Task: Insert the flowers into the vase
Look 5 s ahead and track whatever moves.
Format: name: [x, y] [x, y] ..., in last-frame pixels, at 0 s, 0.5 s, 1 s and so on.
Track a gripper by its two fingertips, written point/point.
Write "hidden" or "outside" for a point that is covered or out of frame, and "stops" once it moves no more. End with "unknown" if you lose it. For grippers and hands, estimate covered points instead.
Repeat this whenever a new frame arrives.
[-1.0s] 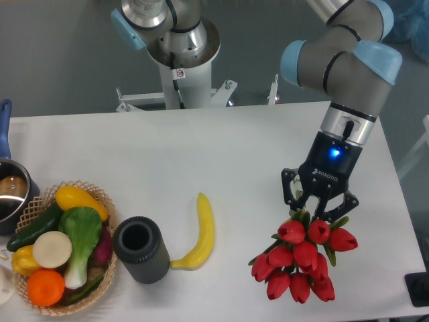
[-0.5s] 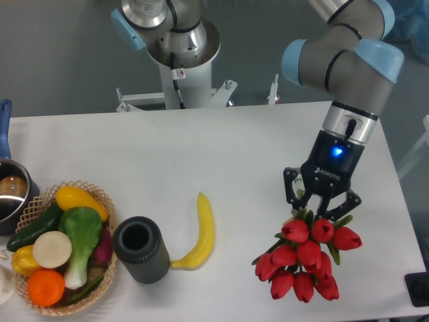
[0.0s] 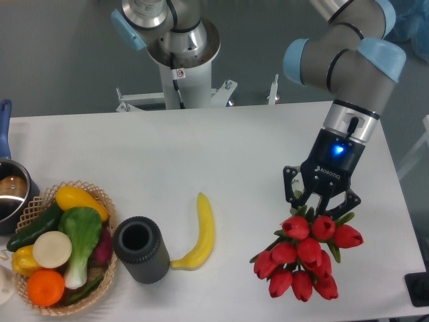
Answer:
red tulip bouquet: [307, 251] [248, 258] [155, 249] [111, 234] [103, 214] [110, 202] [103, 203] [100, 208] [103, 215] [107, 220] [115, 220]
gripper: [307, 235]/[291, 227] [260, 252]/[244, 242] [176, 250]/[163, 236] [127, 251]/[116, 234] [106, 234]/[97, 216] [125, 226]/[117, 208] [118, 230]/[111, 213] [104, 234]/[98, 216] [111, 239]/[105, 223] [117, 241]/[110, 225] [125, 239]/[119, 223]

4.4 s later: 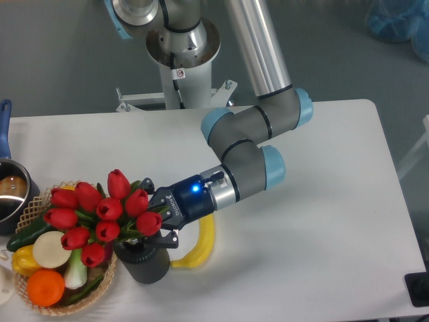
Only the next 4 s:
red tulip bouquet: [106, 220] [114, 220] [123, 219] [131, 219] [137, 226] [122, 229] [120, 229] stops
gripper: [116, 241]/[110, 225] [124, 239]/[117, 224] [133, 240]/[126, 225] [134, 243]/[126, 227] [140, 249]/[127, 221] [149, 253]/[130, 214] [198, 233]/[172, 200] [279, 204]/[241, 181] [355, 143]/[312, 133]

